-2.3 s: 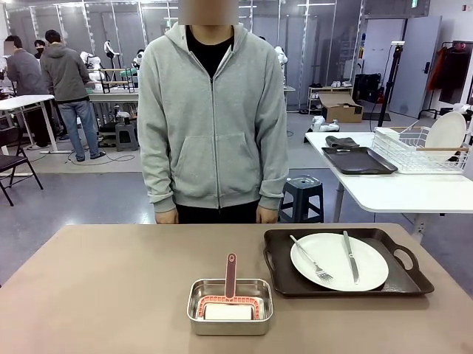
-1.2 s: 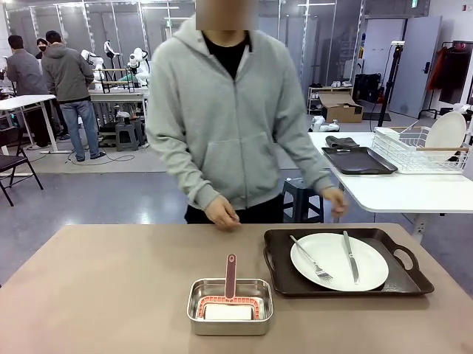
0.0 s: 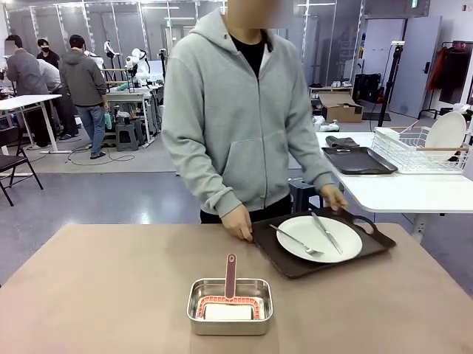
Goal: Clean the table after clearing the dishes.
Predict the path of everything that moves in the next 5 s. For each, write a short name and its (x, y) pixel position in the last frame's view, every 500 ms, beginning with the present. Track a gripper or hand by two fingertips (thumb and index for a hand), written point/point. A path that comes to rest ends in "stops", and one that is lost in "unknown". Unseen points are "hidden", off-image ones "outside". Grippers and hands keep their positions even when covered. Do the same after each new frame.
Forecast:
dark tray with handles: (321, 242) (311, 205) (334, 167) (351, 160) (358, 160) (360, 159) (360, 159) (360, 159) hidden hidden hidden
white plate: (319, 238) (311, 202) (333, 164) hidden hidden (356, 157) (356, 157) (356, 157) hidden hidden hidden
metal fork: (298, 241) (295, 208) (325, 169) hidden hidden (353, 156) (353, 156) (353, 156) hidden hidden hidden
metal table knife: (327, 232) (314, 197) (332, 162) hidden hidden (356, 156) (356, 156) (356, 156) hidden hidden hidden
dark gray cloth: (341, 142) (341, 142) (341, 142) hidden hidden hidden hidden hidden hidden (349, 141) (351, 134)
hand on the left: (251, 230)/(250, 240) (261, 210)/(258, 218) (308, 175)/(304, 182) outside outside (356, 164)/(353, 171) (356, 160)/(353, 167) (355, 156)/(352, 160) outside outside outside
hand on the right: (335, 206)/(345, 209) (305, 178)/(311, 178) (308, 151)/(314, 152) outside outside outside outside outside outside outside outside
robot's right gripper: outside outside (416, 222)/(405, 198) (315, 217)/(297, 202) (281, 244)/(266, 241) (287, 236)/(271, 232) (285, 236)/(270, 232) (256, 238)/(248, 238) (238, 257)/(232, 255) (234, 266)/(233, 264) (235, 274)/(235, 271)

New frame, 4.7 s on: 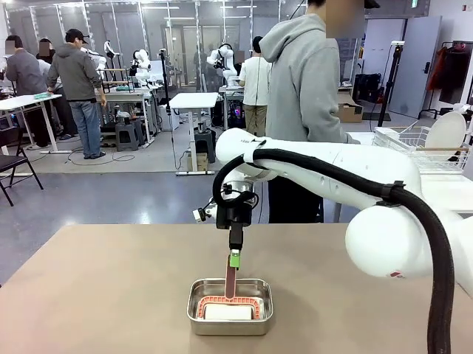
pink lint roller: (229, 296) (229, 297) (229, 298) (230, 297) (235, 268) (243, 221) (247, 194) (254, 185) (261, 176) (283, 190) (288, 193)
metal table knife: hidden hidden hidden (359, 108) (359, 107) hidden hidden hidden (403, 131) stops
dark gray cloth: (349, 141) (352, 130) (356, 119) (357, 114) (360, 110) hidden (350, 118) hidden hidden (350, 133) (352, 133)
hand on the left: outside outside outside (353, 111)/(353, 118) (355, 108)/(356, 114) outside outside outside (388, 123)/(387, 130) (366, 142)/(363, 148) (355, 129)/(354, 135)
robot's right gripper: (235, 271)/(234, 268) (235, 275)/(234, 272) (228, 273)/(228, 272) (229, 272)/(228, 271) (236, 245)/(234, 245) (248, 191)/(242, 191) (258, 160)/(250, 159) (273, 152)/(265, 150) (273, 153)/(266, 152) (296, 168)/(288, 167) (303, 171)/(294, 169)

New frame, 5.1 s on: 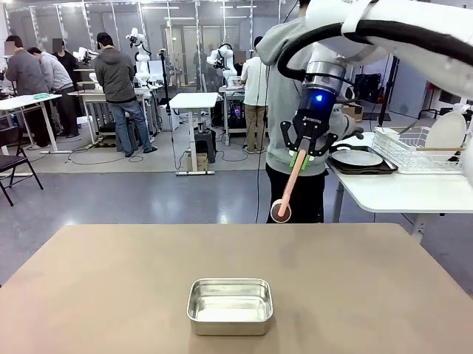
pink lint roller: (287, 192) (286, 217) (292, 212) (293, 222) (297, 239) (300, 254) (323, 258) (351, 260) (397, 262) (430, 263) (445, 259)
white plate: (356, 157) (356, 157) (356, 157) (356, 157) (356, 157) (356, 157) (353, 151) (349, 142) (350, 136) (358, 135) (349, 128)
dark gray cloth: (353, 133) hidden hidden hidden hidden (339, 126) (344, 124) (352, 122) (358, 122) (349, 119) (352, 117)
hand on the left: (354, 122)/(355, 128) outside outside outside outside (403, 118)/(405, 122) (386, 130)/(386, 135) (366, 145)/(362, 151) (368, 130)/(366, 135) (375, 131)/(372, 136) (363, 122)/(361, 128)
robot's right gripper: (302, 171)/(293, 168) (306, 194)/(298, 190) (311, 190)/(303, 187) (309, 200)/(302, 196) (318, 224)/(313, 219) (321, 242)/(316, 238) (334, 247)/(330, 242) (375, 252)/(371, 247) (422, 255)/(419, 249) (456, 251)/(451, 247) outside/(468, 243)

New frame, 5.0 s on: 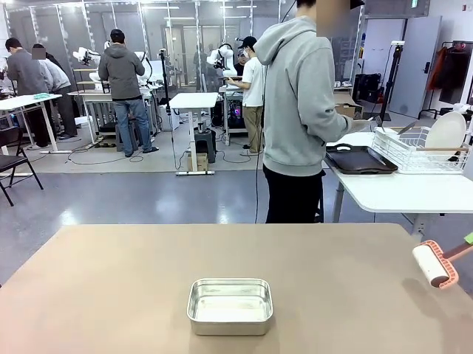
pink lint roller: (445, 259) (440, 243) (445, 249) (446, 249) (435, 237) (399, 212) (333, 208) (285, 224) (262, 238) (255, 250) (248, 262)
white plate: (349, 128) (343, 129) (382, 111) (426, 109) (435, 134) stops
dark gray cloth: (352, 117) (354, 115) (350, 111) hidden (342, 125) hidden hidden (337, 142) stops
hand on the left: (363, 122)/(361, 128) (359, 123)/(356, 130) (387, 107)/(385, 114) (428, 104)/(425, 113) (448, 114)/(445, 125) (441, 121)/(438, 130) (393, 149)/(389, 157) (354, 169)/(352, 176) (299, 185)/(303, 191) (297, 184)/(297, 190) (294, 183)/(290, 189)
hand on the right: outside (349, 113)/(356, 115) outside outside outside outside outside outside (321, 131)/(327, 131) (310, 146)/(315, 149) (299, 161)/(302, 167)
robot's right gripper: outside/(468, 243) (468, 228)/(462, 224) outside/(468, 231) outside/(468, 229) outside/(468, 229) (422, 189)/(418, 188) (348, 181)/(346, 183) (285, 198)/(286, 201) (266, 208)/(266, 212) (266, 209)/(267, 213) (252, 228)/(253, 231)

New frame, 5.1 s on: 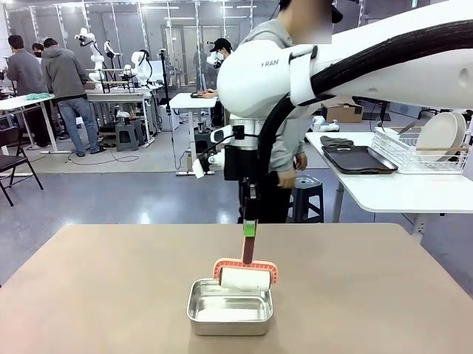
pink lint roller: (247, 264) (228, 268) (228, 274) (229, 282) (229, 282) (228, 283) (228, 283) (229, 292) (229, 299) stops
hand on the left: (293, 183)/(289, 189) (189, 200)/(187, 207) (183, 204)/(181, 211) (196, 211)/(194, 218) (191, 214)/(188, 222) (186, 217)/(183, 225) (181, 221)/(177, 228) stops
hand on the right: (297, 164)/(300, 170) (269, 183)/(270, 190) (269, 197)/(271, 205) (277, 211)/(279, 218) (272, 214)/(274, 221) (266, 216)/(270, 223) (261, 219)/(265, 226) stops
robot's right gripper: (248, 231)/(248, 235) (228, 237)/(228, 241) (228, 240)/(228, 244) (230, 252)/(229, 255) (230, 252)/(230, 256) (227, 254)/(227, 257) (227, 253)/(226, 260) (229, 247)/(228, 260) (230, 232)/(229, 247) stops

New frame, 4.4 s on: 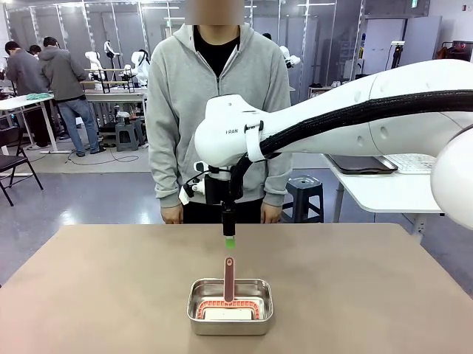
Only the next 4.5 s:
hand on the right: (262, 220)/(266, 226) (262, 220)/(266, 226) (262, 219)/(266, 226) (261, 219)/(265, 226) (261, 219)/(265, 226) (260, 219)/(264, 226) (260, 218)/(264, 225) (260, 217)/(263, 224) (258, 214)/(260, 221) (253, 209)/(256, 215)
robot's right gripper: (230, 230)/(229, 246) (230, 230)/(229, 246) (230, 230)/(229, 246) (243, 220)/(234, 227) (286, 221)/(277, 203) (343, 202)/(349, 176) (454, 227)/(467, 200) outside stops

